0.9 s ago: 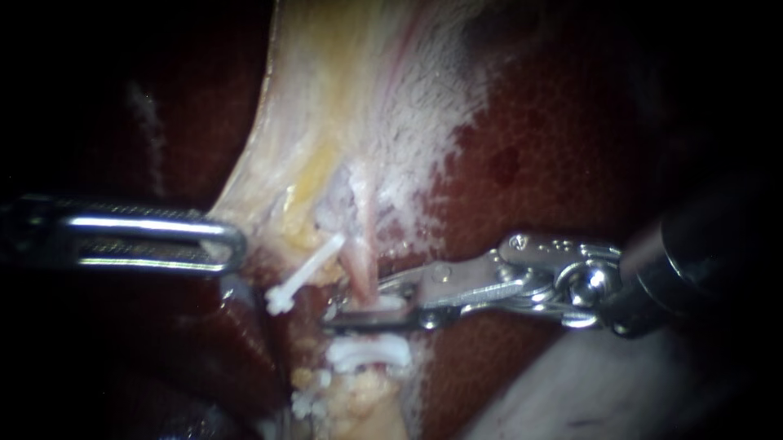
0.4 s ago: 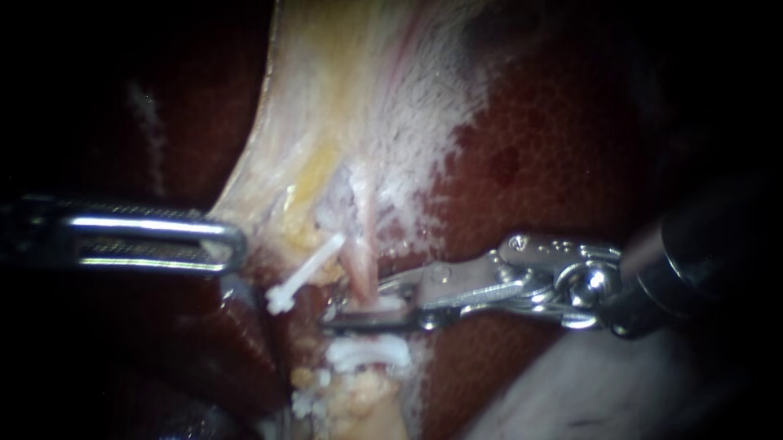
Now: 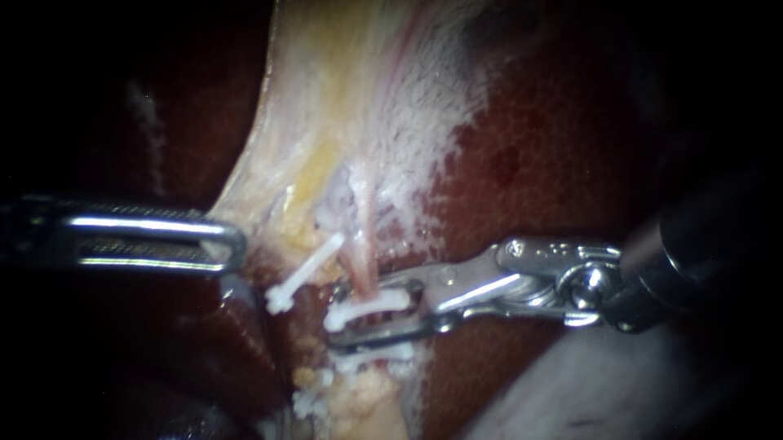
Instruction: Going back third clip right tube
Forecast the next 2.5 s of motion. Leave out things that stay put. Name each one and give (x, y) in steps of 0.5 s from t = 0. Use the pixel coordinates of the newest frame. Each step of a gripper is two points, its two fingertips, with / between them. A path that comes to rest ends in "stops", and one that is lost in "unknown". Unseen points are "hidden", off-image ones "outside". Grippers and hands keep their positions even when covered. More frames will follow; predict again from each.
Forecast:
white surgical clip: (367, 307) (366, 304) (365, 303) (368, 297) (373, 293) (377, 295)
white surgical clip: (303, 275) (302, 273) (300, 268) (310, 263) (324, 257) (346, 260)
pale yellow gallbladder: (325, 137) (324, 136) (323, 132) (327, 130) (332, 126) (339, 128)
left gripper: (239, 240)/(245, 251) (236, 238)/(242, 249) (234, 231)/(241, 243) (243, 232)/(250, 244) (258, 226)/(266, 238) (280, 240)/(288, 251)
right gripper: (338, 290)/(329, 341) (380, 252)/(371, 326) (447, 228)/(448, 315) (477, 222)/(485, 318) stops

